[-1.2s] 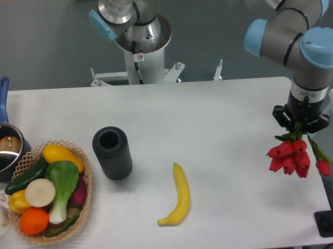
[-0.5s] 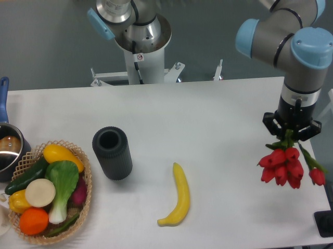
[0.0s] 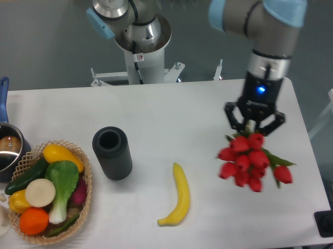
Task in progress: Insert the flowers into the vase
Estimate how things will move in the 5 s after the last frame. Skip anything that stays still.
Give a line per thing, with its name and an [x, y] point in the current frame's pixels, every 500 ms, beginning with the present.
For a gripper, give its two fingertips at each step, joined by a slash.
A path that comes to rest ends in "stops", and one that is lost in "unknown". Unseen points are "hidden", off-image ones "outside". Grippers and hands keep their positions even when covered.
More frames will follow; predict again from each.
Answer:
red tulip bouquet: [250, 158] [174, 157] [110, 142] [102, 137] [95, 134] [93, 137] [87, 132] [84, 130] [87, 130] [101, 117] [118, 120]
dark ribbed cylindrical vase: [112, 153] [112, 153] [112, 153] [112, 153] [112, 153] [113, 152] [114, 150] [113, 148] [109, 145] [110, 142] [112, 145]
gripper: [253, 145]/[253, 145] [180, 149]/[180, 149] [115, 143]/[114, 142] [100, 133]/[99, 132] [97, 134]/[96, 133] [100, 143]/[99, 142] [89, 133]/[88, 132] [90, 134]/[87, 131] [97, 139]/[87, 125] [111, 132]/[91, 108] [130, 123]/[108, 104]

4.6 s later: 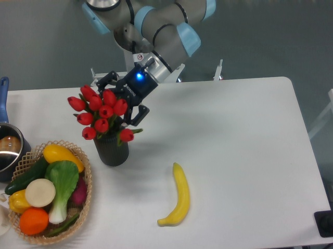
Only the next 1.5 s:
red tulip bouquet: [102, 116] [120, 120] [108, 124] [102, 125]
dark ribbed cylindrical vase: [110, 142] [112, 146] [110, 148] [108, 150]
gripper: [113, 130]/[93, 106] [133, 122]/[111, 103] [139, 120]/[115, 101] [177, 113]/[151, 101]

